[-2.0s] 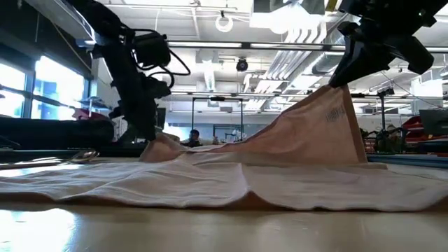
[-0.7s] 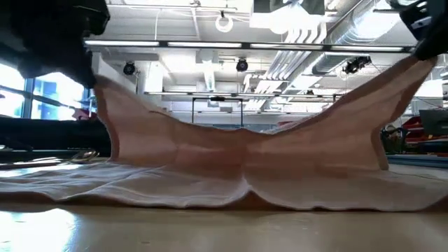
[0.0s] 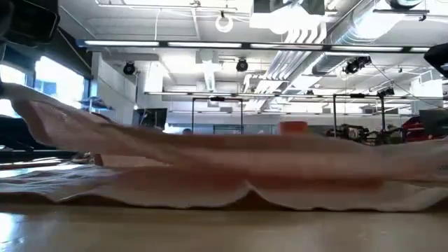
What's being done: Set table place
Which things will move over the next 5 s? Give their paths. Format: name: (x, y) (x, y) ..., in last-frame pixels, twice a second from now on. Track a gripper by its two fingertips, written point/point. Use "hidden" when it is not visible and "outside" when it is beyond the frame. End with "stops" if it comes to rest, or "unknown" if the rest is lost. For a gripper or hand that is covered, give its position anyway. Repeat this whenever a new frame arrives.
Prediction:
pink cloth napkin: (227, 167) (225, 172) (226, 174) (227, 176) (227, 180) (227, 190) (228, 190) (230, 190) (225, 193) (224, 198) (224, 200)
left gripper: (0, 92)/(2, 88) outside outside outside outside outside outside (7, 165)/(8, 161) (40, 166)/(48, 163) (23, 168)/(38, 165) (4, 112)/(7, 109)
right gripper: (447, 119)/(447, 115) (447, 143)/(447, 139) outside outside outside outside outside (442, 163)/(441, 159) (412, 155)/(407, 149) (424, 156)/(415, 151) (399, 54)/(350, 37)

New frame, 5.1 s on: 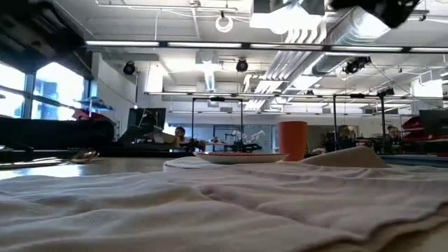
pink cloth napkin: (224, 200) (224, 200) (236, 185) (247, 170) (259, 168) (272, 174) (307, 165) (357, 146) (354, 160) (350, 149) (353, 147)
left gripper: (0, 98)/(0, 94) (0, 140)/(0, 133) (67, 114)/(70, 107) (133, 88)/(140, 82) (176, 74)/(184, 68) (203, 68)/(211, 64) (241, 63)/(248, 59) (287, 59)/(293, 55) (298, 98)/(305, 94) (307, 83)/(313, 79) (308, 82)/(314, 78)
right gripper: (392, 28)/(333, 8) outside outside outside outside (300, 70)/(284, 35) (326, 63)/(314, 39) (370, 52)/(363, 47) (329, 99)/(305, 92) (357, 116)/(351, 111) (384, 119)/(378, 113)

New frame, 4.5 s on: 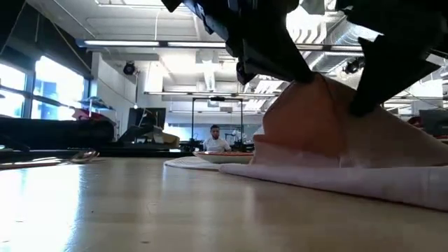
pink cloth napkin: (350, 149) (353, 147) (357, 146) (351, 129) (353, 124) (367, 157) (367, 167) (367, 167) (369, 167) (333, 192) (333, 192)
red and white plate: (242, 157) (242, 157) (242, 157) (242, 157) (242, 157) (242, 157) (242, 157) (242, 157) (242, 157) (232, 158) (231, 158)
orange cup: hidden hidden (293, 141) hidden hidden (293, 141) (293, 141) (293, 141) (293, 141) (307, 139) (308, 139)
left gripper: (307, 83)/(313, 79) (308, 82)/(314, 78) (310, 82)/(315, 78) (317, 49)/(323, 46) (331, 37)/(338, 35) (347, 97)/(355, 92) (339, 111)/(351, 103) (289, 144)/(294, 141) (283, 163)/(288, 161) (204, 166)/(214, 165) (241, 133)/(250, 131)
right gripper: (357, 116)/(351, 111) (384, 119)/(378, 113) (412, 121)/(405, 116) (423, 118)/(418, 113) outside outside (410, 139)/(403, 127) outside (441, 157)/(431, 146) outside outside

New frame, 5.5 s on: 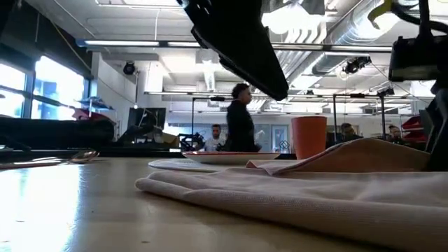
pink cloth napkin: (333, 192) (334, 189) (340, 184) (350, 178) (344, 151) (336, 121) (313, 105) (304, 104) (319, 95) (349, 85) (335, 87)
left gripper: (279, 100)/(286, 97) (325, 104)/(333, 98) (341, 148)/(332, 140) (309, 164)/(290, 155) (285, 104)/(281, 98) (257, 34)/(263, 31) outside outside outside outside (202, 24)/(214, 21)
right gripper: (433, 172)/(426, 167) (434, 161)/(427, 156) (439, 134)/(435, 129) (447, 106)/(447, 101) outside outside outside outside outside outside outside

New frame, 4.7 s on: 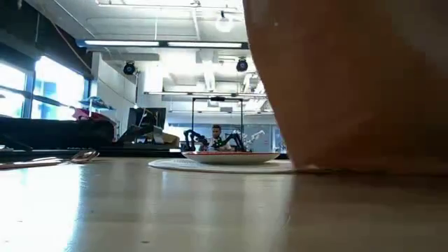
pink cloth napkin: (361, 80) (318, 91) (270, 137) (270, 154) (301, 172) (305, 175) (307, 169) (320, 130) (328, 116) (336, 102) (322, 98)
left gripper: outside (202, 24)/(214, 21) (111, 137)/(122, 132) (136, 162)/(146, 156) (153, 169)/(167, 161) (166, 167)/(176, 160) (176, 159)/(186, 152) (188, 129)/(198, 122) outside outside outside
right gripper: outside outside (447, 161)/(447, 154) (447, 189)/(447, 178) (447, 168)/(447, 157) (447, 189)/(447, 178) (447, 196)/(447, 185) outside outside outside outside

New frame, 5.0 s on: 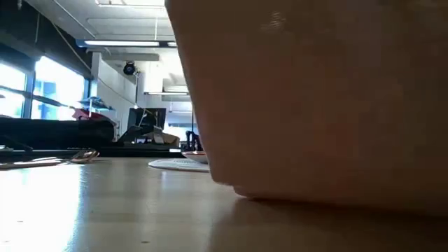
pink cloth napkin: (322, 98) (305, 112) (308, 115) (311, 118) (337, 141) (354, 161) (357, 162) (357, 108) (349, 108) (331, 121) (312, 132)
left gripper: outside outside outside outside (354, 39)/(363, 33) (351, 92)/(359, 87) (349, 99)/(357, 93) outside outside outside (249, 50)/(253, 46)

